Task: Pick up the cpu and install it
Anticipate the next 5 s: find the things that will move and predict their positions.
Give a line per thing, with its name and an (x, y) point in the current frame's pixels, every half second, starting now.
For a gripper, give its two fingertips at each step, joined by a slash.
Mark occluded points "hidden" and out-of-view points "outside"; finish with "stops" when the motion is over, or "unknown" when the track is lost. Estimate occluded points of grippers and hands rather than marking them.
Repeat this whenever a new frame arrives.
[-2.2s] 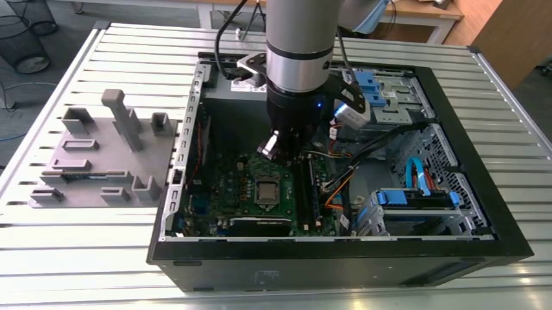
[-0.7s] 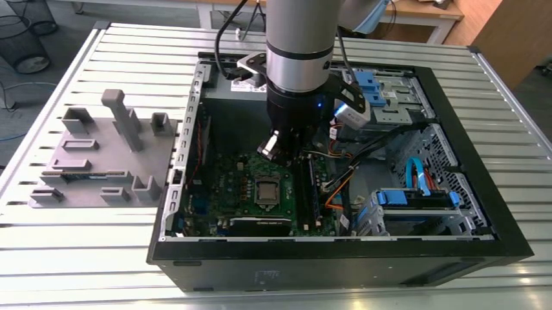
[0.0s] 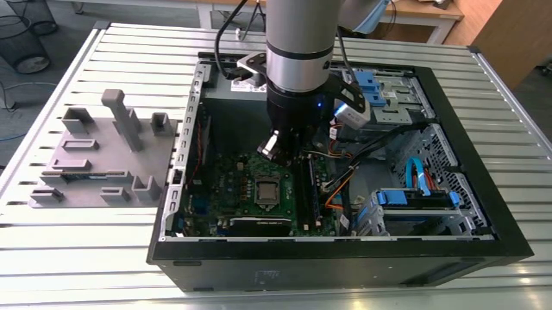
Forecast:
gripper: (293, 172)/(293, 172) (293, 170)/(292, 170) (292, 169)/(292, 169) (291, 169)/(291, 169) (290, 172)/(289, 172) (289, 174)/(289, 175) (289, 178)/(289, 178) (283, 178)/(283, 178) stops

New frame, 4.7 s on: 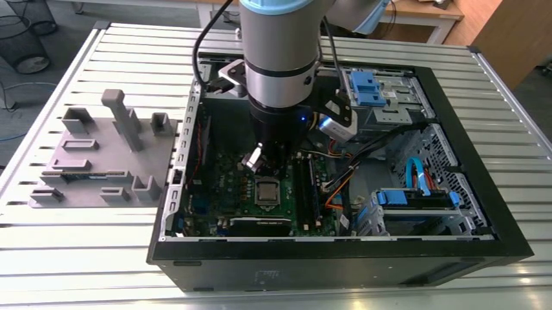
gripper: (282, 179)/(282, 179) (281, 179)/(281, 179) (281, 179)/(281, 179) (281, 178)/(281, 179) (281, 175)/(281, 175) (282, 170)/(282, 170) (282, 166)/(282, 167) stops

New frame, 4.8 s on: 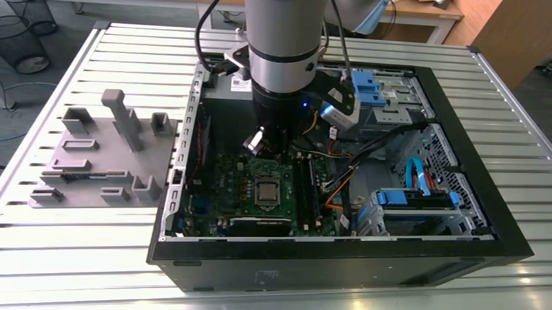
gripper: (284, 163)/(283, 163) (284, 162)/(284, 162) (286, 163)/(285, 163) (286, 163)/(286, 163) (286, 164)/(286, 164) (286, 164)/(286, 164) (286, 166)/(286, 167) (286, 170)/(286, 170) (286, 173)/(286, 173) (286, 175)/(286, 176) (286, 178)/(286, 178)

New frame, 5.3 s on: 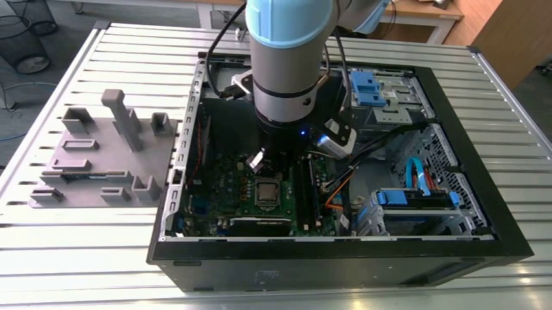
gripper: (286, 179)/(286, 179) (286, 180)/(285, 180) (286, 182)/(286, 182) (286, 184)/(285, 185) (286, 188)/(285, 188) (285, 189)/(285, 189) (285, 189)/(285, 189) (285, 189)/(285, 189) (286, 190)/(285, 190) (286, 191)/(286, 192) (288, 194)/(287, 194)

